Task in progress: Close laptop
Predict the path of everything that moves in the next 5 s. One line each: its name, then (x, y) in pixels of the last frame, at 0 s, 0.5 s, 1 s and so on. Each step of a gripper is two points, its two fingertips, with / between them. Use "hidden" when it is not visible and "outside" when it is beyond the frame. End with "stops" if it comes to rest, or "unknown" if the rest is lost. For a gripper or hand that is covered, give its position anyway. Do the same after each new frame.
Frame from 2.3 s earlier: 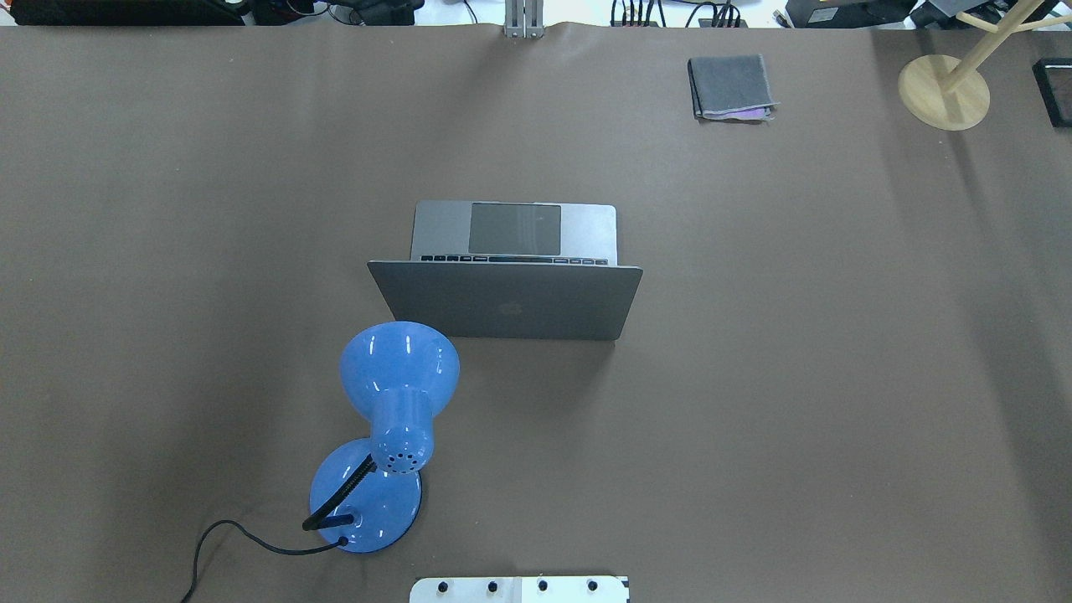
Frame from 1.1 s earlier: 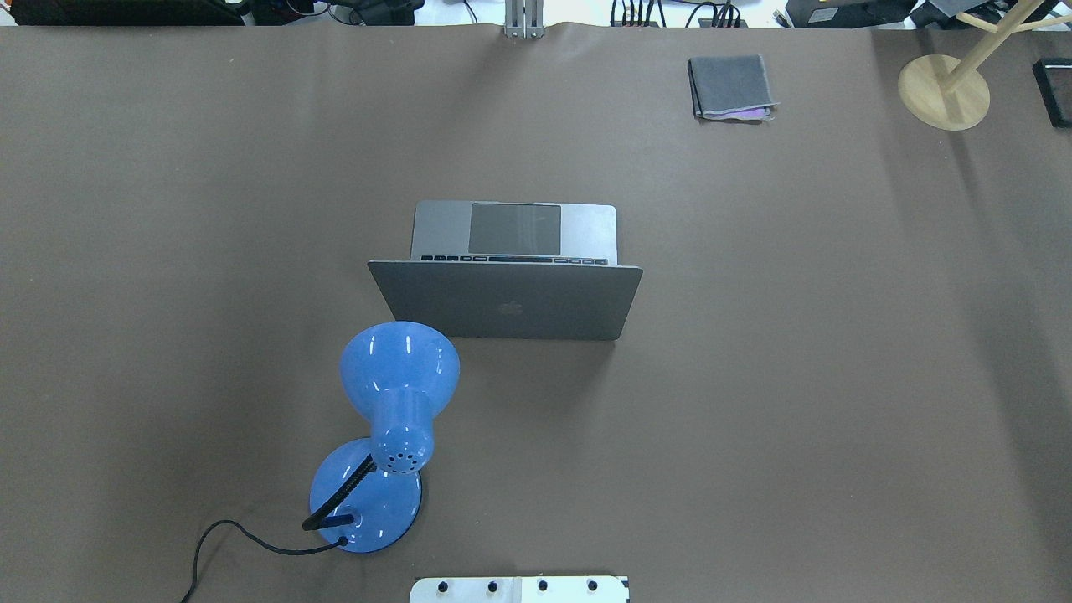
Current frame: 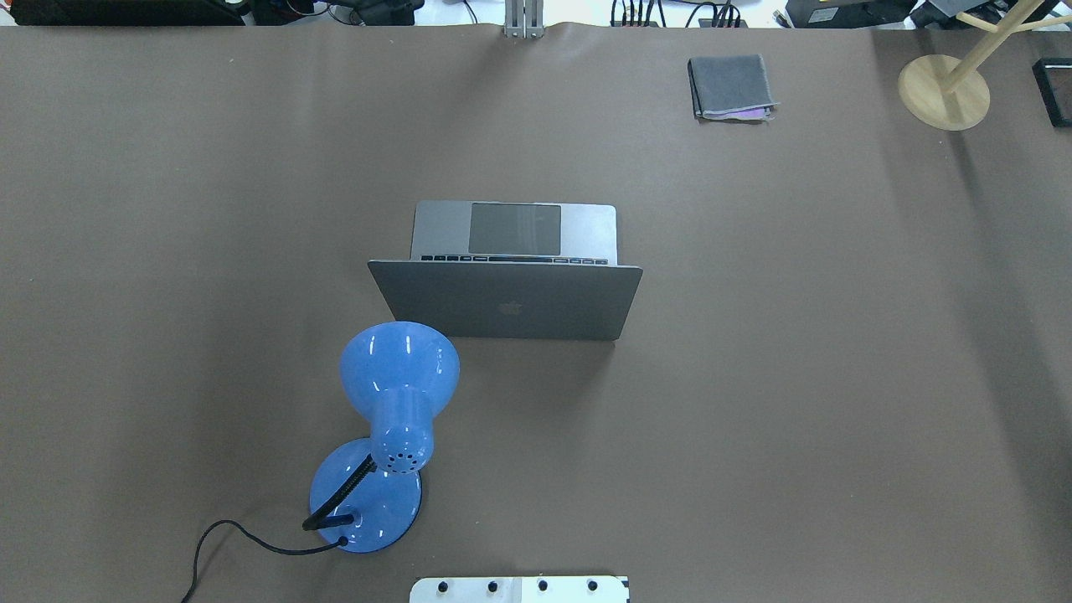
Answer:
robot's left gripper: outside outside/(7, 118) (80, 150)/(123, 155) (169, 173)/(184, 172) (248, 201)/(249, 201) (303, 229)/(303, 229) (357, 262)/(357, 262) (379, 288)/(379, 288) stops
robot's right gripper: outside outside (1025, 267)/outside (942, 294)/(951, 296) (860, 317)/(860, 317) (758, 345)/(758, 345) (696, 367)/(696, 367) (665, 371)/(665, 371) (627, 335)/(627, 335) (604, 293)/(604, 293) (602, 267)/(602, 267)

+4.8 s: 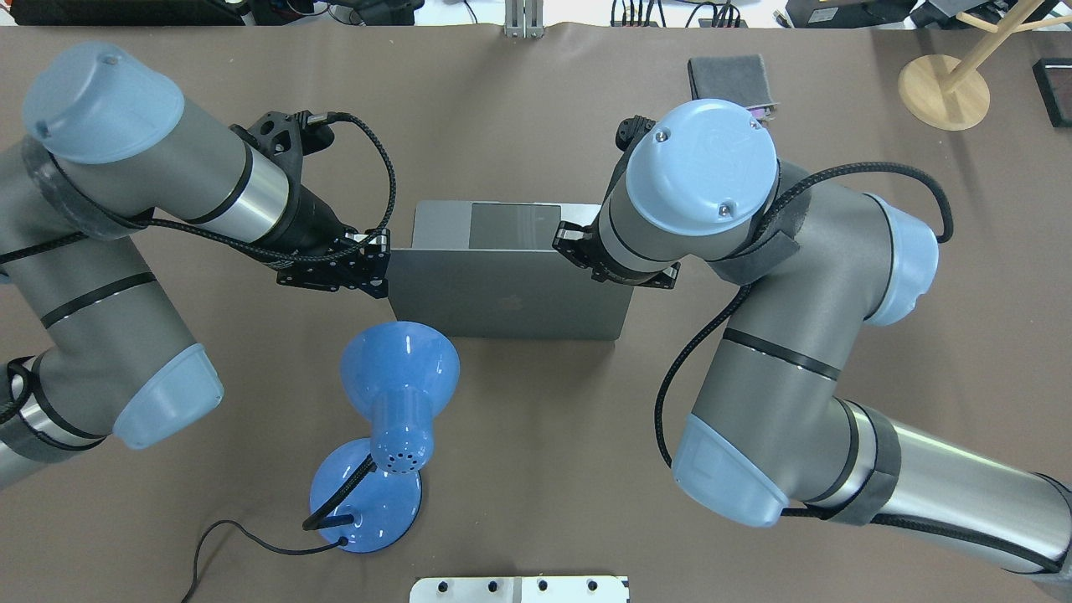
robot's left gripper: (383, 291)/(384, 291) (391, 288)/(391, 288) (404, 270)/(404, 270) (419, 242)/(420, 242) (417, 205)/(417, 205) (422, 188)/(423, 188) (415, 189)/(415, 189) (417, 195)/(418, 195) (423, 206)/(423, 206) (429, 201)/(429, 201) (390, 175)/(419, 175)
robot's right gripper: (601, 273)/(601, 273) (598, 255)/(598, 255) (594, 241)/(594, 241) (589, 221)/(589, 221) (590, 213)/(590, 213) (583, 204)/(583, 204) (579, 199)/(579, 199) (585, 202)/(585, 202) (588, 206)/(588, 206) (581, 196)/(581, 196) (610, 165)/(611, 165)

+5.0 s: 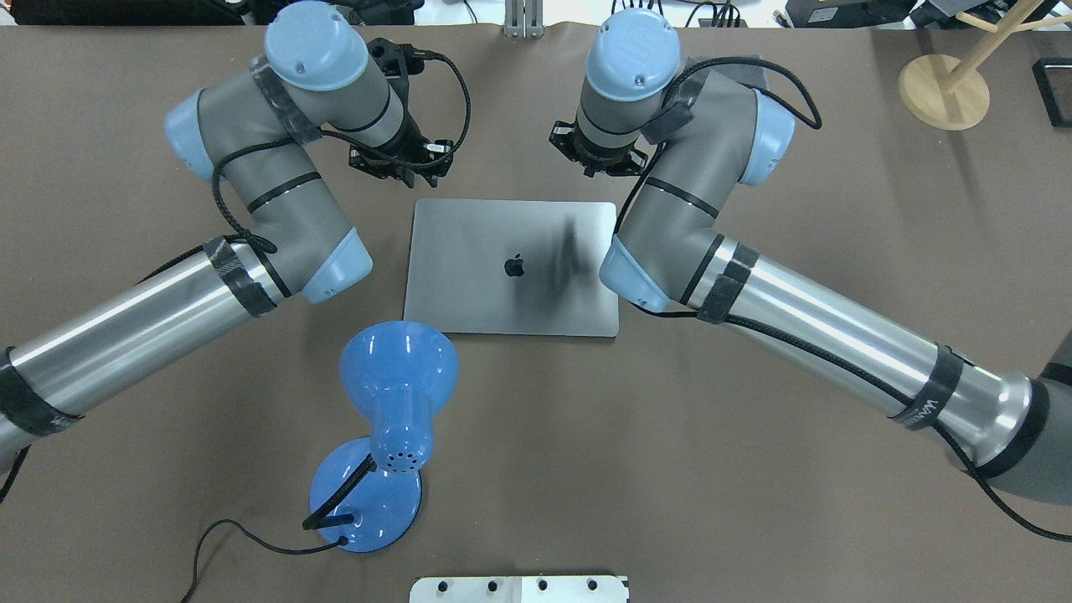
robot's left gripper: (399, 177)/(421, 177) (245, 144)/(315, 153) (18, 129)/(88, 151) outside outside outside outside outside outside stops
robot's right gripper: (606, 166)/(606, 166) (679, 151)/(720, 161) (886, 191)/(959, 190) outside outside outside outside outside outside stops

